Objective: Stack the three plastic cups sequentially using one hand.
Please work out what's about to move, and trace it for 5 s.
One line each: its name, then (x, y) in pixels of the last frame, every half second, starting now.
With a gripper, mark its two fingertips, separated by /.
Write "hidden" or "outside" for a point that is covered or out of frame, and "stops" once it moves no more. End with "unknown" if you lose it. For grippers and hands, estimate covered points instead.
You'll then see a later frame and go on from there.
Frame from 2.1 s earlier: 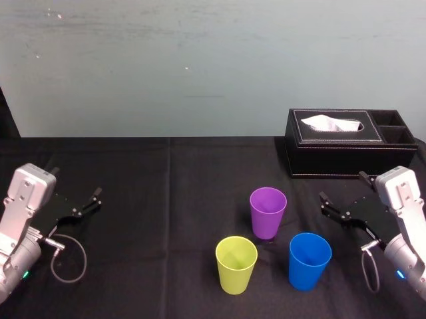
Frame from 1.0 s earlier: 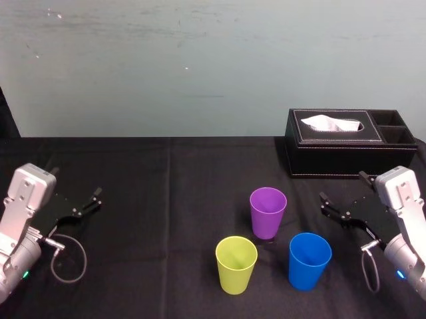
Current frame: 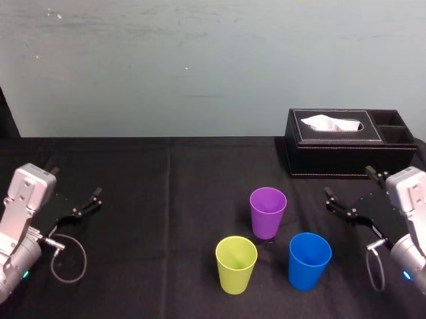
robot's right gripper: (328, 187)/(366, 168) (336, 208)/(376, 190) (354, 235)/(395, 218) (336, 279)/(373, 260) (309, 295)/(342, 273) (298, 285)/(332, 264) (295, 275)/(329, 256) (292, 268)/(327, 251) (287, 265)/(322, 248) (283, 265)/(318, 248) (282, 268)/(317, 251)

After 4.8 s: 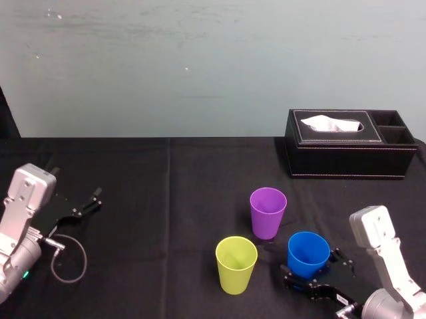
blue plastic cup: (308, 259) (308, 259) (308, 258) (304, 231) (300, 203) (296, 176) (286, 177) (276, 179) (269, 184) (268, 194) (268, 202)
robot's right gripper: (283, 267)/(317, 250) (283, 268)/(316, 251) (287, 265)/(311, 253) (287, 247)/(312, 233) (286, 208)/(311, 195) (275, 182)/(299, 171) (259, 180)/(282, 169) (254, 184)/(276, 173) (252, 188)/(274, 177) (253, 196)/(275, 185) (249, 198)/(280, 182)

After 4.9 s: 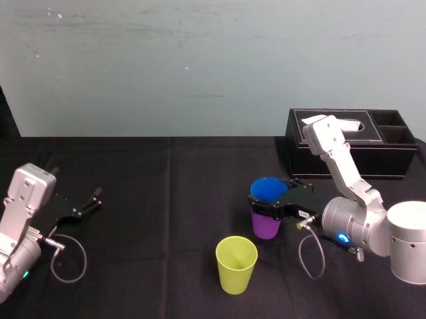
robot's right gripper: (250, 197)/(278, 183) (249, 196)/(281, 179) (258, 184)/(291, 167) (272, 219)/(304, 199) (280, 278)/(311, 254) (265, 291)/(294, 261) (248, 285)/(276, 254) (235, 283)/(263, 253) (226, 281)/(254, 252) (221, 277)/(249, 249) (215, 277)/(243, 250)

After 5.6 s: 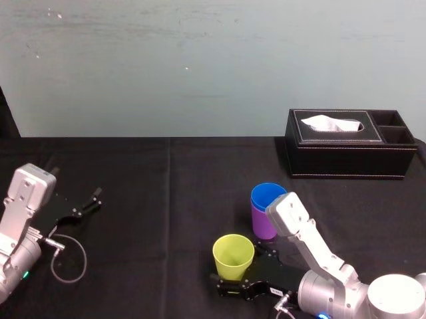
lime green plastic cup: (233, 262) (234, 262) (237, 262) (236, 263) (237, 261) (245, 235) (254, 204) (263, 178) (267, 175) (272, 171) (273, 170)
robot's right gripper: (212, 276)/(240, 249) (215, 273)/(244, 247) (218, 274)/(247, 248) (215, 277)/(244, 251) (218, 273)/(241, 253) (220, 269)/(240, 250) (226, 225)/(247, 205) (246, 185)/(268, 168) (256, 174)/(279, 159) (255, 176)/(277, 162) (255, 180)/(277, 166)

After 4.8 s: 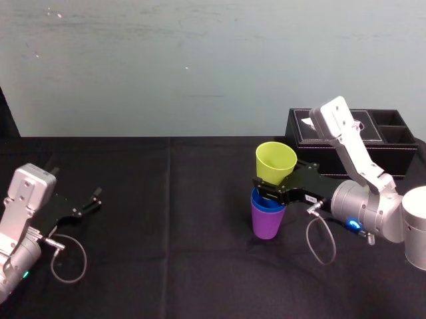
lime green plastic cup: (274, 169) (272, 173) (270, 177) (268, 180) (268, 193) (269, 203) stops
robot's right gripper: (255, 178)/(278, 164) (253, 183)/(275, 168) (253, 186)/(275, 172) (251, 189)/(273, 175) (249, 191)/(275, 174) (247, 190)/(278, 169) (256, 173)/(291, 154) (305, 187)/(347, 178) (315, 204)/(358, 201) stops

